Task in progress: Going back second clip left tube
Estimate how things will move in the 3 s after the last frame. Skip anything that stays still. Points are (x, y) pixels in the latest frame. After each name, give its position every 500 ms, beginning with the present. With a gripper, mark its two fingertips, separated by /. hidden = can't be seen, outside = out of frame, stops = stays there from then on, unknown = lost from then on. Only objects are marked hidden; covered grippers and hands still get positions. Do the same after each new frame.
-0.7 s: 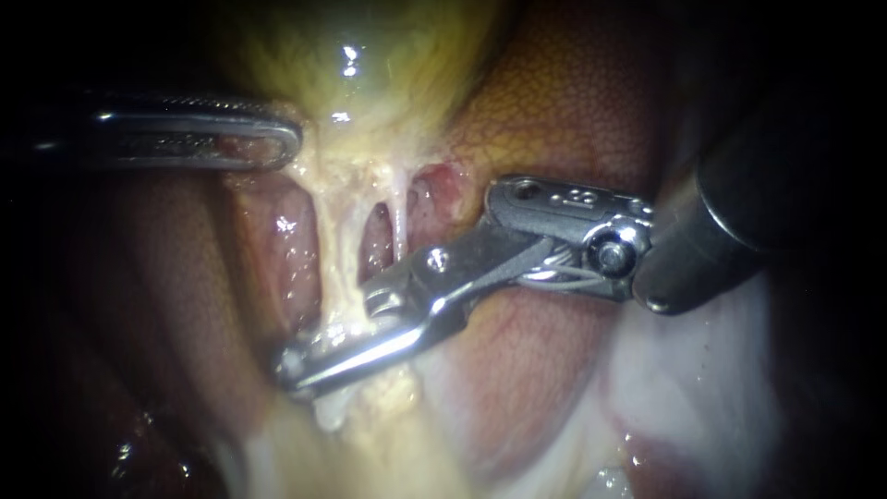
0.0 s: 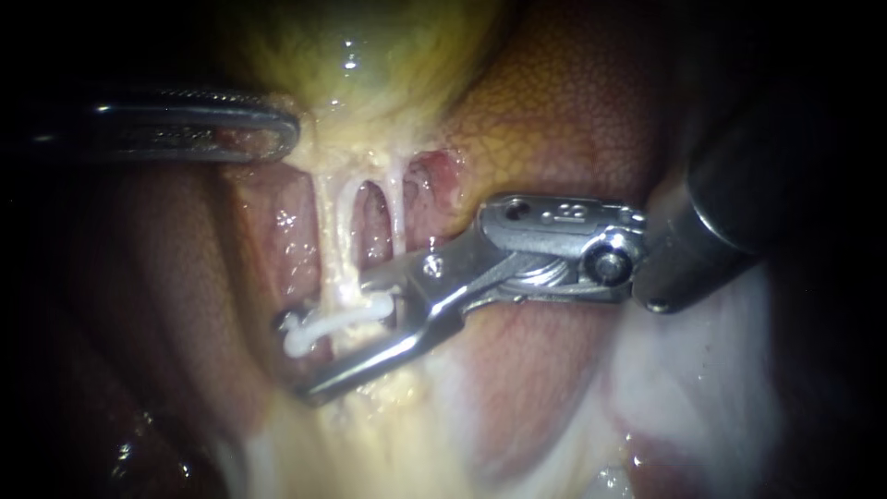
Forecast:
white surgical clip: (338, 323) (394, 297) (377, 300) (361, 303) (351, 305) (359, 311) (371, 320)
white surgical clip: (362, 371) (394, 353) (383, 356) (372, 358) (366, 359) (374, 365) (385, 374)
thick cream-colored tube: (344, 277) (389, 266) (376, 269) (362, 273) (353, 274) (363, 281) (378, 291)
thin pale tube: (399, 249) (413, 245) (409, 247) (406, 250) (403, 251) (414, 258) (430, 268)
yellow-green gallbladder: (358, 62) (359, 62) (359, 62) (359, 62) (359, 62) (366, 66) (377, 71)
left gripper: (292, 118)/(297, 139) (291, 118)/(295, 139) (291, 118)/(295, 139) (290, 118)/(294, 139) (290, 118)/(294, 139) (309, 126)/(313, 147) (338, 139)/(341, 161)
right gripper: (280, 323)/(304, 398) (344, 280)/(345, 371) (395, 274)/(396, 369) (446, 268)/(447, 367) (493, 258)/(496, 361) (523, 247)/(527, 351) (529, 245)/(535, 348)

